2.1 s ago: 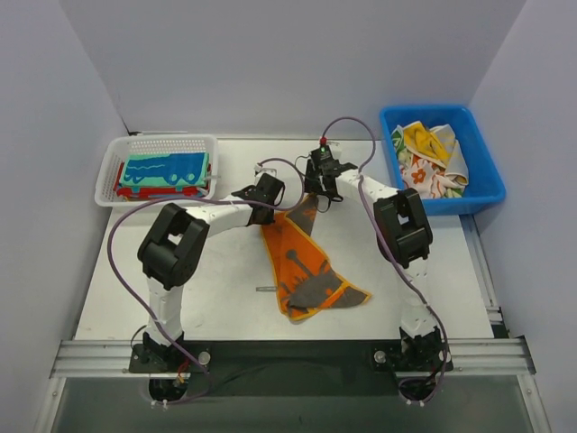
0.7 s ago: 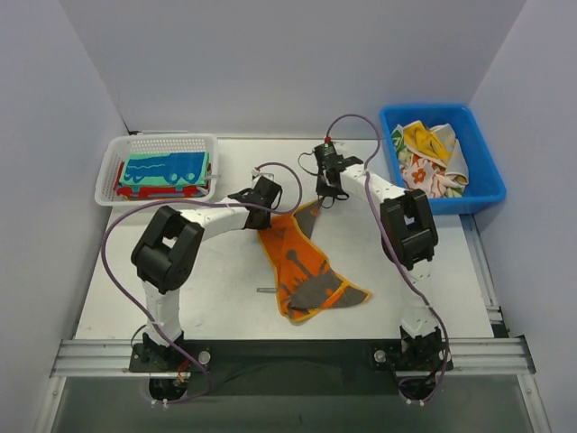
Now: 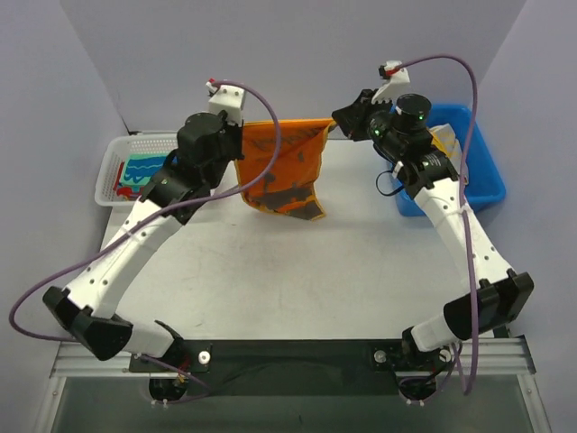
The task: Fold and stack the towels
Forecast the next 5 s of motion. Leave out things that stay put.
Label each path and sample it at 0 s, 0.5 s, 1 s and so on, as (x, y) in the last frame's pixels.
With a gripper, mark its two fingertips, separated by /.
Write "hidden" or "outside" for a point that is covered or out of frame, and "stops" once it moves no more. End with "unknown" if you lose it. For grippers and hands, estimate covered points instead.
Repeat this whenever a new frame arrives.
orange and grey giraffe towel: (282, 165) (285, 183) (295, 227) (283, 255) (282, 254) (282, 253) (282, 253) (284, 256) (285, 259) (286, 261) (284, 271)
robot's left gripper: (232, 127)/(235, 127) (217, 136)/(220, 138) (235, 134)/(238, 135) (243, 175)/(258, 179) (240, 163)/(265, 164) (256, 260)/(278, 263) (255, 270)/(276, 271) (256, 271)/(277, 271) (255, 275)/(280, 276) (245, 241)/(267, 239) (248, 255)/(268, 254)
robot's right gripper: (336, 110)/(336, 110) (356, 119)/(357, 118) (352, 121)/(353, 121) (323, 166)/(336, 164) (335, 189)/(346, 189) (323, 290)/(324, 290) (324, 307)/(324, 307) (340, 323)/(340, 323) (324, 269)/(325, 268) (304, 239)/(306, 239) (310, 261)/(312, 260)

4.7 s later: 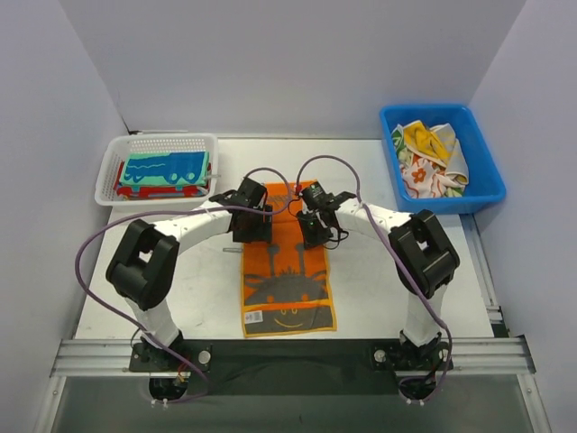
orange and grey giraffe towel: (286, 261) (282, 279) (282, 280) (282, 280) (282, 280) (282, 280) (282, 280) (282, 279) (283, 276) (284, 269) (285, 246)
robot's left gripper: (249, 242)/(270, 241) (245, 271)/(267, 271) (226, 204)/(251, 203) (224, 199)/(242, 201) (225, 203)/(242, 204) (228, 204)/(241, 205) (230, 204)/(241, 205) (230, 204)/(242, 205) (236, 204)/(243, 205) (241, 203)/(241, 203) (249, 165)/(249, 165)
robot's right gripper: (305, 247)/(307, 246) (313, 274)/(315, 273) (309, 203)/(325, 196) (309, 194)/(320, 189) (304, 194)/(314, 190) (296, 195)/(306, 190) (295, 194)/(302, 190) (303, 194)/(311, 190) (307, 193)/(308, 193) (310, 195)/(311, 195) (322, 160)/(323, 160)

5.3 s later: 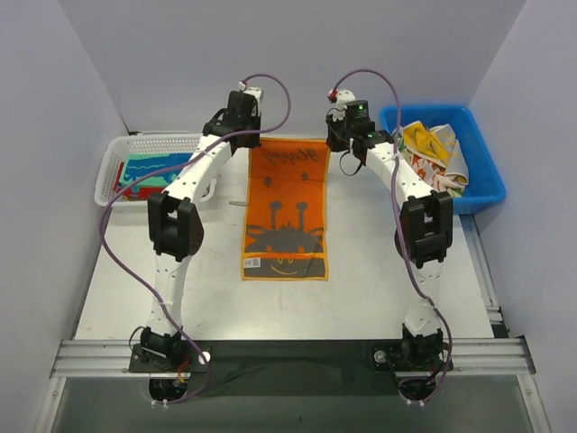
orange and grey giraffe towel: (286, 210) (286, 227) (285, 234) (284, 240) (283, 247) (281, 249) (285, 250) (286, 250) stops
robot's left gripper: (253, 139)/(253, 139) (250, 182)/(250, 182) (251, 215)/(251, 215) (250, 259)/(250, 259) (249, 230)/(249, 230) (238, 249)/(238, 249) (244, 265)/(244, 265) (247, 250)/(247, 250) (248, 270)/(248, 270) (249, 266)/(249, 266) (241, 279)/(255, 279)
robot's right gripper: (329, 138)/(330, 138) (326, 171)/(326, 171) (325, 206)/(325, 206) (325, 257)/(325, 257) (325, 235)/(325, 235) (317, 249)/(318, 249) (322, 257)/(323, 257) (324, 229)/(324, 229) (326, 259)/(326, 259) stops

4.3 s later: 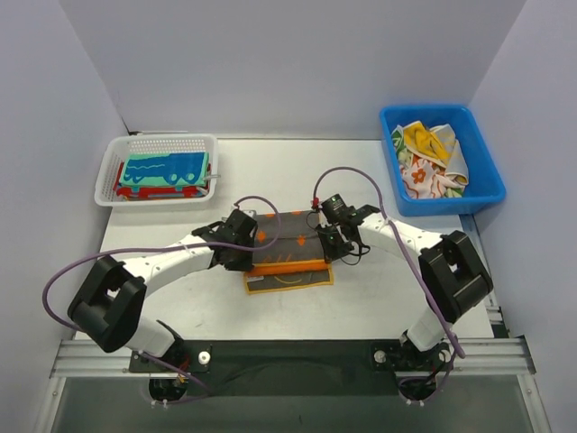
robot's left gripper: (249, 268)/(249, 268) (249, 268)/(250, 268) (238, 269)/(262, 268) (250, 287)/(265, 288) (252, 290)/(271, 291) (249, 222)/(260, 218) (250, 232)/(255, 229) (249, 232)/(252, 230) (252, 228)/(257, 224) (251, 257)/(255, 255) (251, 258)/(254, 256)
robot's right gripper: (327, 259)/(327, 259) (327, 248)/(327, 248) (322, 252)/(333, 247) (321, 268)/(325, 267) (328, 280)/(334, 279) (283, 209)/(302, 211) (277, 207)/(292, 210) (298, 203)/(312, 208) (303, 198)/(317, 203) (281, 232)/(294, 234) (310, 231)/(321, 236)

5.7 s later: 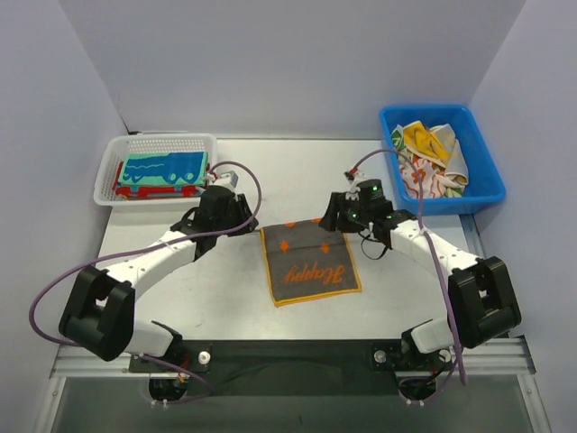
orange and grey giraffe towel: (309, 262) (308, 264) (307, 274) (307, 273) (306, 273) (306, 273) (307, 273) (309, 272) (309, 272) (306, 270) (302, 266)
robot's left gripper: (247, 222)/(257, 221) (237, 223)/(257, 222) (246, 213)/(266, 218) (253, 227)/(267, 233) (254, 228)/(268, 234) (254, 228)/(268, 234) (252, 226)/(269, 234) (256, 219)/(276, 228) (263, 224)/(279, 232) (265, 223)/(274, 229) (272, 224)/(272, 224)
robot's right gripper: (320, 224)/(331, 223) (313, 289)/(320, 287) (324, 246)/(333, 243) (345, 229)/(354, 227) (343, 227)/(352, 225) (338, 232)/(345, 229) stops

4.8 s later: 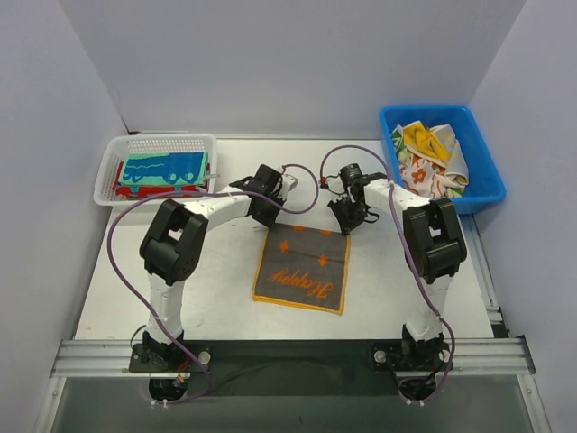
orange and grey giraffe towel: (303, 268) (299, 261) (298, 254) (296, 247) (286, 243) (284, 241) (285, 240) (285, 240) (289, 247) (290, 258) (289, 263)
robot's left gripper: (271, 224)/(273, 225) (271, 222)/(271, 222) (263, 203)/(263, 203) (255, 215)/(255, 215) (254, 198)/(254, 198) (232, 194)/(257, 200) (239, 205)/(267, 207) (267, 214)/(273, 214) (260, 229)/(264, 227) (238, 256)/(253, 250) (218, 221)/(246, 226)
robot's right gripper: (342, 232)/(342, 232) (343, 231)/(343, 231) (339, 207)/(339, 207) (337, 218)/(337, 218) (337, 210)/(338, 209) (325, 218)/(337, 210) (315, 214)/(325, 208) (300, 221)/(306, 223) (314, 225)/(318, 228) (319, 237)/(325, 240) (315, 210)/(334, 202)

